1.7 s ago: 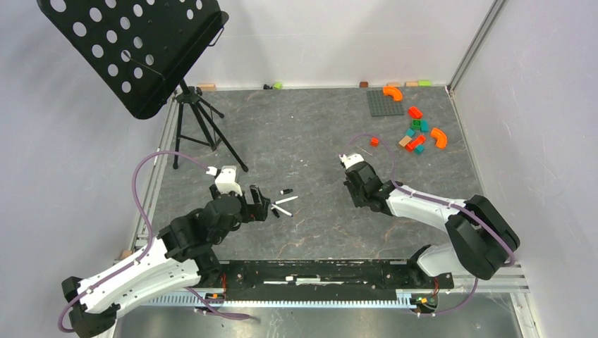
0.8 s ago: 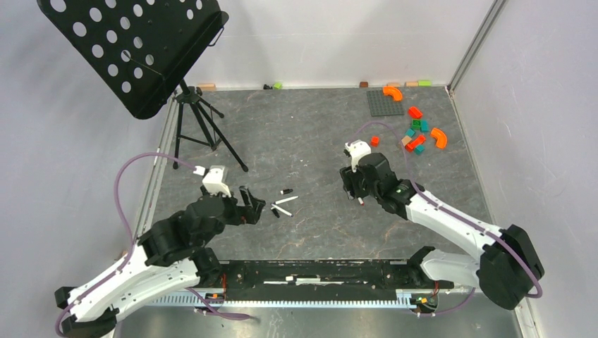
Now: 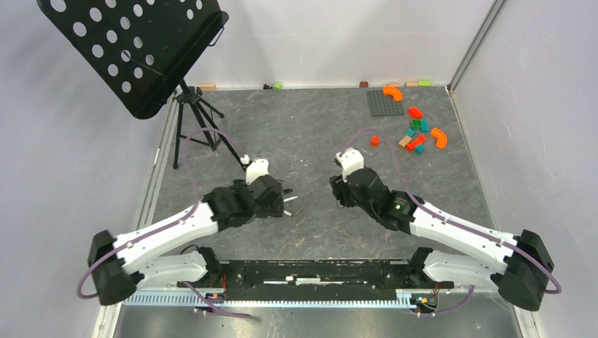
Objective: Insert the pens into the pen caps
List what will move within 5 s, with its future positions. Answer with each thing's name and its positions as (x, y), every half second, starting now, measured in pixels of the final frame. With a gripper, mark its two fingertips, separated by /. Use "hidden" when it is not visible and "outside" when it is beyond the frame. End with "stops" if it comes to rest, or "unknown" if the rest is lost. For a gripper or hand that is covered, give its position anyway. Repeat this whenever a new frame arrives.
white pen: (282, 210) (282, 210) hidden hidden hidden hidden hidden hidden (283, 208) (290, 209) (299, 209)
robot's left gripper: (253, 204)/(279, 204) (279, 204)/(299, 199) (283, 212)/(300, 204) (284, 211)/(297, 205) (282, 211)/(292, 207) (283, 210)/(285, 209) (278, 209)/(279, 209) (277, 210)/(277, 210) (280, 212)/(280, 212) (290, 208)/(290, 208) (298, 211)/(298, 211)
robot's right gripper: (335, 190)/(351, 182) (362, 186)/(382, 183) (362, 188)/(382, 185) (361, 190)/(381, 186) (360, 191)/(379, 187) (360, 192)/(379, 188) (359, 192)/(378, 188) (356, 193)/(375, 189) (344, 198)/(361, 192) (327, 209)/(338, 202) (313, 209)/(320, 201)

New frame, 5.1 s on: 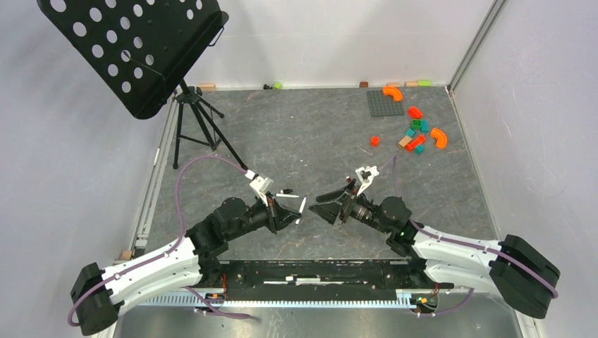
robot's right gripper: (309, 206)/(316, 198) (304, 207)/(308, 201) (303, 203)/(303, 203) (300, 201)/(300, 201) (301, 203)/(301, 203) (298, 206)/(305, 195) (301, 205)/(304, 193) (298, 205)/(299, 201) (297, 204)/(297, 204) (306, 212)/(306, 212) (305, 220)/(305, 220)

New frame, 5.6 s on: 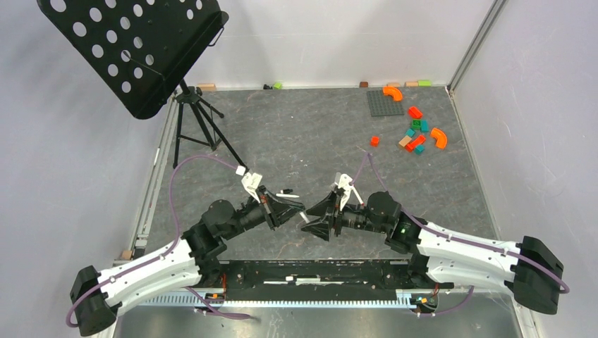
white pen: (304, 216) (301, 214) (300, 213) (299, 213) (304, 212) (320, 206) (332, 203) stops
robot's left gripper: (304, 205)/(304, 205) (302, 204)/(302, 204) (301, 204)/(301, 204) (301, 205)/(301, 205) (291, 199)/(300, 210) (261, 197)/(283, 198) (256, 202)/(280, 203) (261, 203)/(276, 204) (263, 207)/(273, 207) (269, 209)/(275, 210) (268, 210)/(274, 210)
robot's right gripper: (301, 227)/(306, 212) (299, 224)/(301, 217) (298, 223)/(300, 216) (298, 219)/(298, 218) (301, 215)/(301, 214) (320, 207)/(321, 207) (330, 204)/(330, 203) (333, 205)/(333, 205) stops

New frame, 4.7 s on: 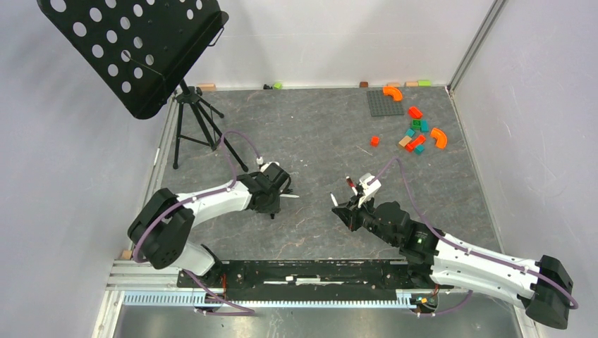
white pen: (336, 204) (335, 204) (335, 205) (333, 206) (330, 209) (325, 210) (318, 214) (309, 218) (302, 220) (299, 217) (298, 216)
black pen cap: (272, 214) (272, 214) (271, 215) (271, 216) hidden (280, 200) (284, 197) (284, 194) (286, 194) (287, 198) (288, 199)
robot's left gripper: (269, 210)/(275, 210) (268, 210)/(274, 210) (273, 210)/(273, 210) (269, 213)/(269, 213) (273, 201)/(273, 201) (281, 195)/(281, 195) (286, 184)/(286, 184) (284, 184)/(284, 184) (286, 189)/(286, 189) (287, 193)/(287, 193) (288, 194)/(288, 194)
robot's right gripper: (334, 207)/(335, 207) (333, 208)/(334, 207) (333, 208)/(334, 208) (332, 210)/(332, 209) (328, 212)/(329, 212) (320, 214)/(320, 213) (312, 189)/(312, 189) (307, 214)/(307, 214) (297, 223)/(298, 222) stops

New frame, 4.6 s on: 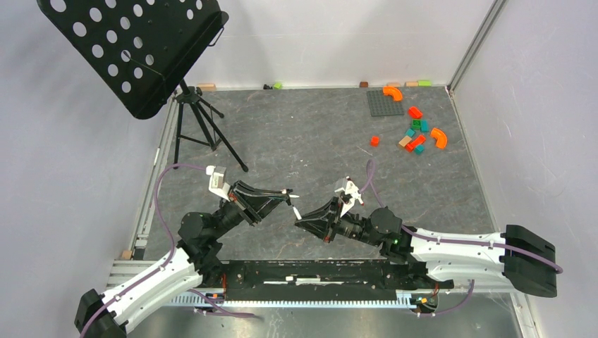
white pen: (299, 217) (297, 216) (296, 215) (294, 212) (294, 212) (295, 210) (295, 208) (294, 200) (292, 194) (294, 194) (298, 204)
black pen cap: (288, 199) (288, 199) (288, 200) (288, 199) (288, 198) (289, 198) (288, 195) (286, 187) (284, 181) (286, 182) (291, 192)
robot's left gripper: (287, 193)/(287, 193) (288, 193)/(288, 193) (288, 194)/(288, 194) (288, 194)/(288, 194) (288, 194)/(288, 194) (289, 193)/(289, 193) (288, 191)/(288, 191) (287, 189)/(287, 189) (284, 176)/(284, 176) (285, 177)/(285, 177) (292, 189)/(292, 189)
robot's right gripper: (295, 220)/(295, 219) (294, 220)/(294, 220) (294, 220)/(294, 219) (293, 217)/(293, 216) (293, 216)/(294, 216) (294, 214)/(294, 213) (294, 211)/(294, 210) (295, 206)/(295, 206) (294, 192)/(295, 192) (295, 193)/(296, 192) (298, 205)/(298, 204)

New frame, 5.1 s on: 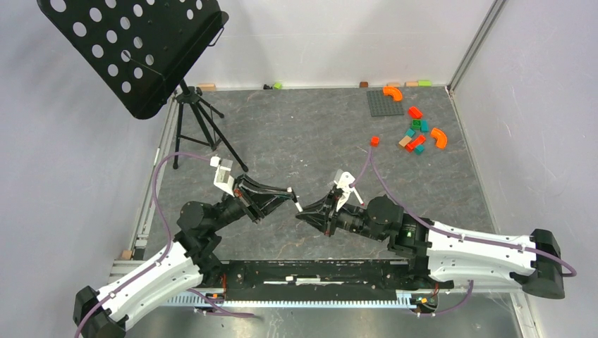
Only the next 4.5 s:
white pen: (300, 208) (300, 209) (301, 198) hidden (301, 197) (293, 223) (291, 231) (291, 228) stops
black pen cap: (292, 195) (294, 197) (296, 182) (295, 177) (296, 185) (286, 212) (285, 221) (284, 218) stops
robot's left gripper: (294, 194)/(294, 194) (299, 199)/(299, 199) (296, 179)/(296, 179) (293, 174)/(293, 174) (279, 185)/(291, 193) (285, 202)/(288, 222) (292, 215)/(292, 222) (294, 213)/(294, 225) (288, 205)/(289, 223) (293, 212)/(293, 212)
robot's right gripper: (297, 210)/(297, 209) (298, 214)/(298, 213) (301, 191)/(302, 190) (302, 187)/(303, 186) (298, 196)/(299, 195) (290, 228)/(290, 227) (289, 235)/(289, 234) (288, 233)/(288, 232) stops

